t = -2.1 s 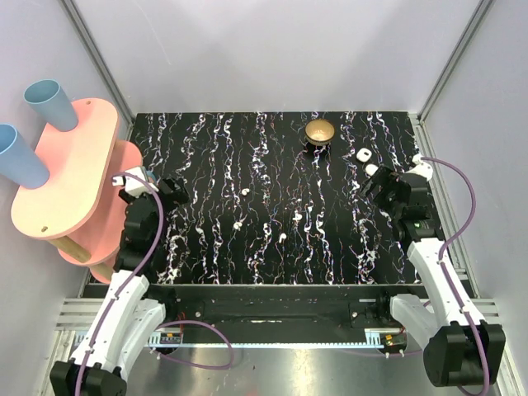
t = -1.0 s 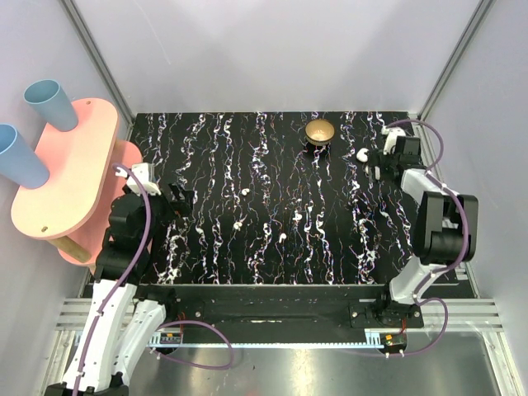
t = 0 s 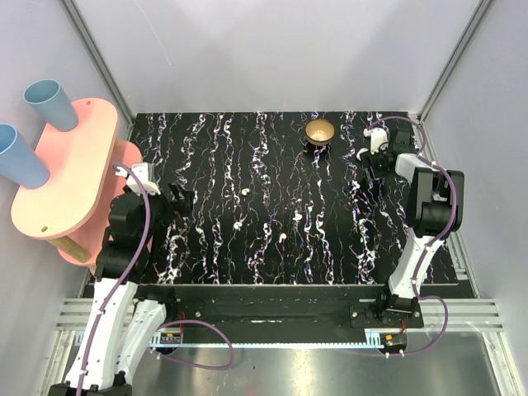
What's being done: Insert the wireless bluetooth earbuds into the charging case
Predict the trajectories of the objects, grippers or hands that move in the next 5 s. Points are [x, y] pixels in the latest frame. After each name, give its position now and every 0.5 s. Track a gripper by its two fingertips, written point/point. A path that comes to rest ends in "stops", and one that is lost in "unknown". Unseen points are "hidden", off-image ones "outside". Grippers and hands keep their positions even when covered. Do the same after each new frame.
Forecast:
white oval charging case: [371, 172] [360, 177] [348, 183] [335, 188] [311, 189] [278, 209] [264, 217] [261, 213] stops
robot's left gripper: [165, 194]/[193, 191] [164, 194]/[192, 191] [164, 195]/[191, 191] [175, 197]/[201, 194] [190, 199]/[212, 198] [202, 203]/[221, 201] [230, 208]/[247, 213] [242, 212]/[258, 218] [254, 215]/[264, 218] [259, 216]/[264, 218] [259, 217]/[264, 218]
robot's right gripper: [366, 177]/[380, 171] [364, 182]/[373, 179] [349, 194]/[358, 192] [337, 194]/[346, 191] [311, 198]/[317, 189] [281, 216]/[283, 204] [268, 224]/[270, 211] stops

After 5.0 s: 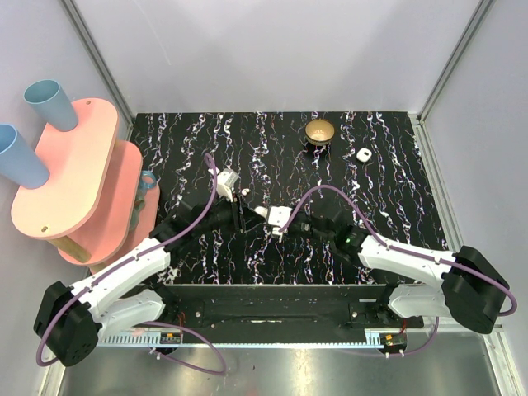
white oval charging case: [262, 213] [262, 214] [255, 208] [249, 203] stops
robot's left gripper: [259, 217]/[264, 218] [259, 216]/[265, 218] [259, 214]/[264, 216] [240, 198]/[245, 202] [246, 200]/[251, 207] [248, 201]/[253, 208] [248, 201]/[253, 208] [247, 200]/[252, 207] [247, 201]/[252, 208] [246, 199]/[255, 212] [246, 196]/[255, 209]
robot's right gripper: [265, 222]/[268, 210] [265, 224]/[267, 211] [264, 222]/[275, 196] [271, 184]/[290, 180] [262, 195]/[271, 204] [255, 194]/[259, 203] [251, 197]/[253, 204] stops

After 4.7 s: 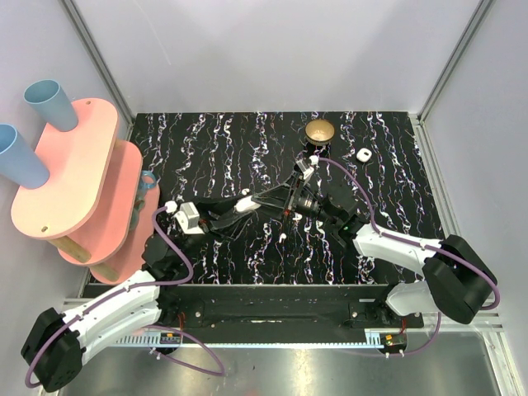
robot's left gripper: [244, 196]/[254, 210] [247, 197]/[256, 209] [247, 196]/[255, 208] [249, 198]/[255, 208] [250, 198]/[256, 207] [250, 198]/[257, 208] [250, 197]/[257, 208] [251, 199]/[256, 206] [248, 201]/[252, 207] [241, 207]/[245, 214] [247, 211]/[251, 219]
robot's right gripper: [252, 198]/[252, 204] [252, 198]/[252, 203] [252, 198]/[251, 203] [252, 197]/[251, 203] [252, 198]/[251, 203] [252, 197]/[251, 203] [252, 198]/[251, 203] [252, 198]/[251, 203] [254, 201]/[258, 207] [261, 201]/[273, 193] [257, 215]/[272, 206]

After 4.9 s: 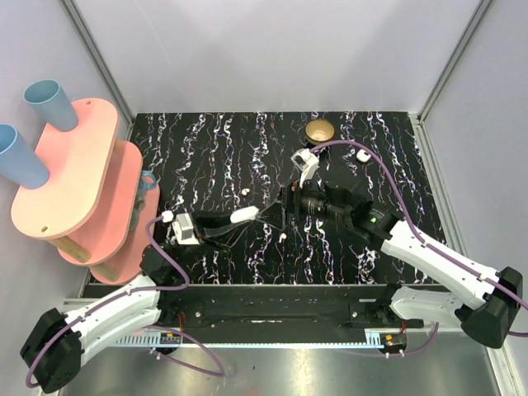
white oval charging case: [244, 215] [246, 215] [245, 216] [245, 216] [236, 216] [227, 215] [221, 215] [213, 213] stops
robot's left gripper: [247, 211]/[251, 218] [250, 211]/[253, 219] [252, 217]/[254, 225] [249, 216]/[252, 223] [238, 211]/[242, 217] [230, 214]/[235, 221] [225, 215]/[230, 221] [214, 213]/[220, 217] stops
robot's right gripper: [257, 216]/[272, 206] [256, 216]/[270, 206] [255, 208]/[270, 199] [256, 203]/[270, 195] [275, 187]/[289, 183] [286, 191]/[298, 191] [267, 214]/[276, 216] [248, 217]/[255, 218] [241, 212]/[247, 213] [236, 221]/[242, 221] [231, 224]/[238, 223]

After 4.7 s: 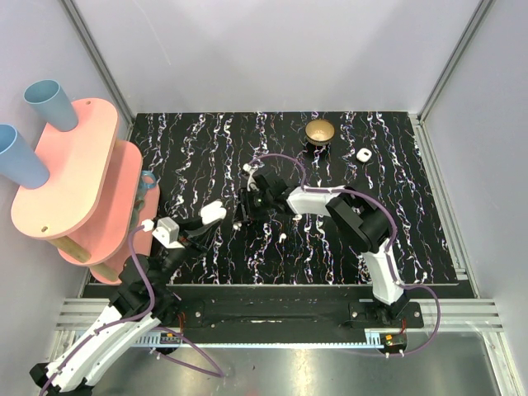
robot's right gripper: [234, 222]/[240, 221] [232, 225]/[237, 223] [233, 225]/[238, 223] [233, 226]/[238, 224] [233, 228]/[238, 226] [233, 228]/[237, 226] [233, 227]/[235, 227] [241, 228]/[242, 228] [253, 234]/[256, 234] [245, 233]/[250, 233] [243, 234]/[248, 234]

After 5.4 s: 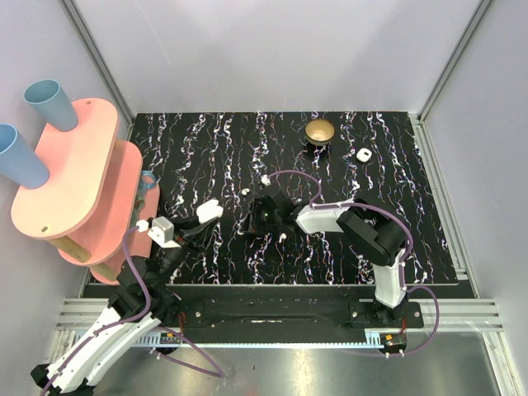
white oval charging case: [210, 211] [210, 211] [210, 211] [213, 214] [241, 228] [255, 238] [259, 239] stops
white earbud: [242, 232] [239, 231] [239, 230] [244, 220] [270, 207] [273, 232] [267, 236] [265, 238] [263, 239] [262, 240] hidden
robot's left gripper: [211, 212]/[218, 216] [211, 212]/[217, 216] [212, 212]/[218, 216] [212, 213]/[218, 217] [238, 225]/[242, 231] [257, 238]/[258, 246] [263, 237]/[263, 246] stops
robot's right gripper: [242, 229]/[246, 230] [239, 227]/[244, 228] [240, 229]/[240, 229] [243, 217]/[243, 217] [273, 202]/[273, 202] [275, 228]/[275, 228] [269, 240]/[269, 240] [263, 238]/[263, 238] [259, 238]/[259, 238] [257, 241]/[257, 241] [256, 246]/[255, 237]

